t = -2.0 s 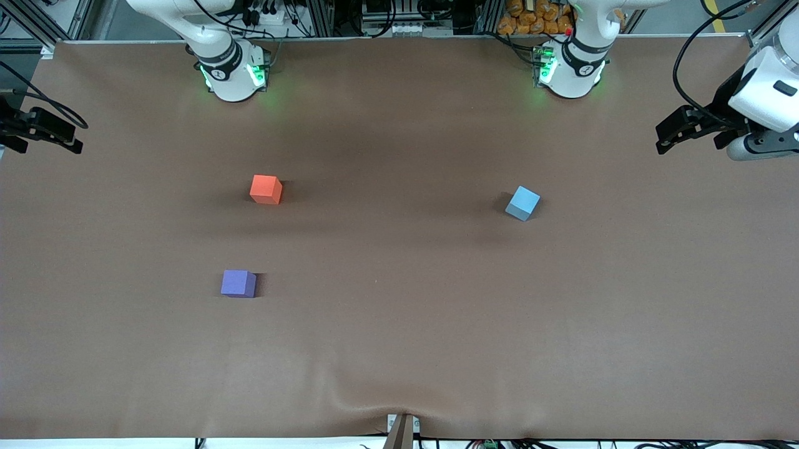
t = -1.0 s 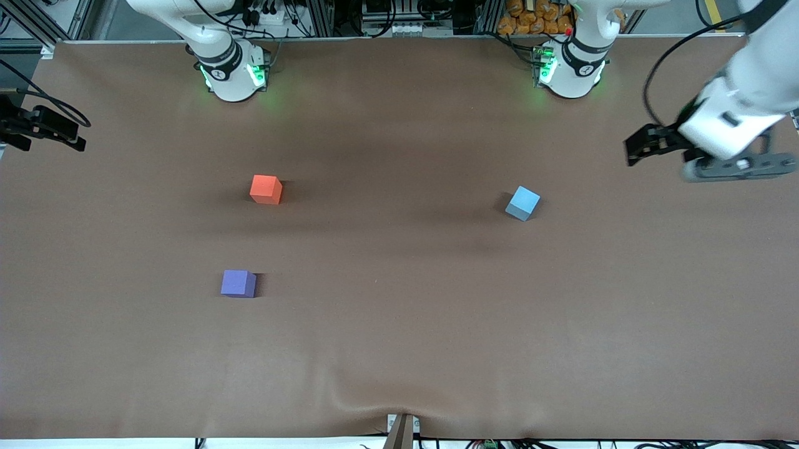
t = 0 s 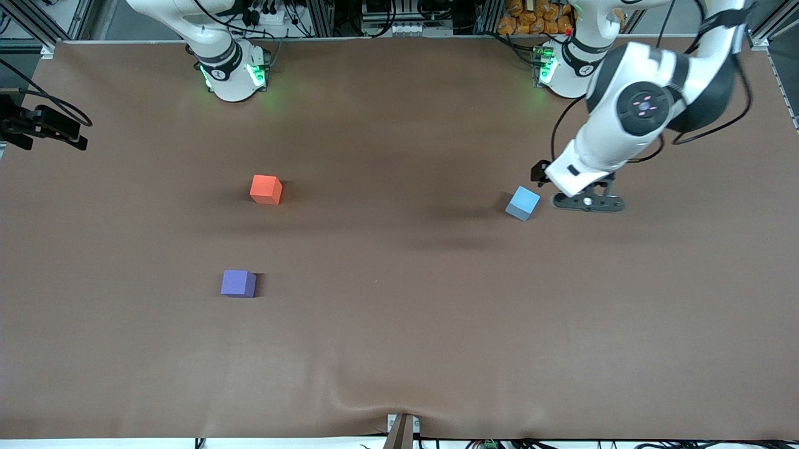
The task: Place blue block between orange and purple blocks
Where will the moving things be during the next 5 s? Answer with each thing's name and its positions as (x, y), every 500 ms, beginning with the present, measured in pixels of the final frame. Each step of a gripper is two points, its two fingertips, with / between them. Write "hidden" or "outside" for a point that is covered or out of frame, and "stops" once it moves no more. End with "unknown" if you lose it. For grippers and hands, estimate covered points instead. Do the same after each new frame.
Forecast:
robot's left gripper: (543, 184)/(584, 187) (533, 183)/(569, 192) (527, 187)/(558, 203) (518, 191)/(547, 207) (506, 189)/(535, 203) (505, 192)/(533, 206) (510, 196)/(528, 205) (482, 211)/(503, 217) (407, 221)/(428, 221) (350, 220)/(371, 219) (339, 229)/(361, 229)
robot's right gripper: (33, 145)/(84, 145) (34, 144)/(84, 144) (34, 144)/(85, 144) (35, 145)/(86, 145) (51, 139)/(100, 138) (52, 135)/(101, 134) (55, 136)/(104, 134) (55, 136)/(104, 134) (72, 154)/(121, 150) (134, 188)/(177, 180) (202, 233)/(242, 223)

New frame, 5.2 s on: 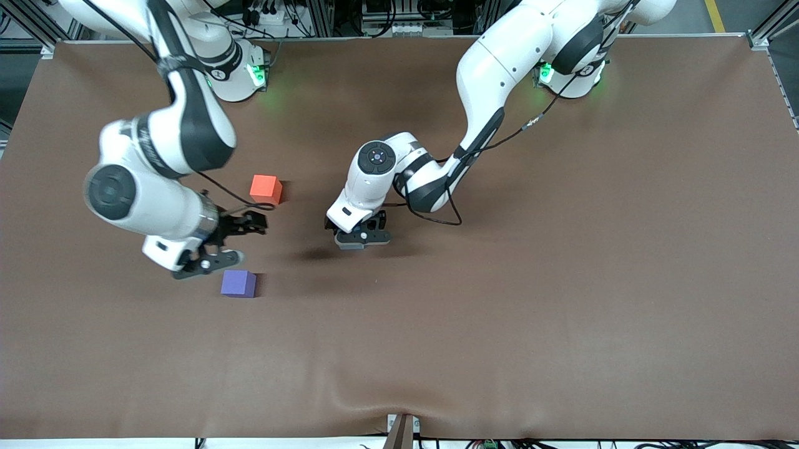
light blue block: hidden (351, 236) (351, 236) (351, 236) (351, 236) (351, 236) (325, 239) (274, 240) (254, 232) stops
robot's left gripper: (335, 231)/(365, 230) (352, 233)/(388, 229) (447, 249)/(486, 237) (559, 238)/(604, 226) (647, 199)/(699, 189) (681, 178)/(735, 171) (676, 176)/(727, 170) (670, 169)/(721, 163) (663, 164)/(714, 158) stops
robot's right gripper: (225, 241)/(263, 231) (280, 248)/(316, 238) (285, 240)/(321, 238) (313, 237)/(347, 233) (331, 238)/(364, 235) (336, 236)/(368, 234) (326, 243)/(347, 242) (247, 244)/(268, 244) (239, 232)/(259, 233) (230, 234)/(261, 237) (153, 253)/(189, 256)

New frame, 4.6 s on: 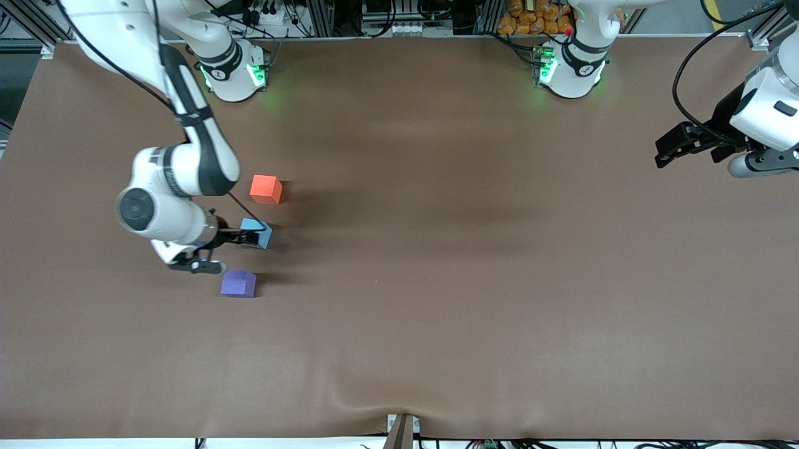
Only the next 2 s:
robot's left gripper: (662, 164)/(713, 158) (662, 164)/(713, 158) (665, 162)/(716, 156) (672, 159)/(723, 153) (677, 157)/(730, 151)
robot's right gripper: (222, 238)/(254, 241) (121, 247)/(159, 250) (34, 180)/(80, 182) (29, 162)/(77, 163) (26, 157)/(74, 159)

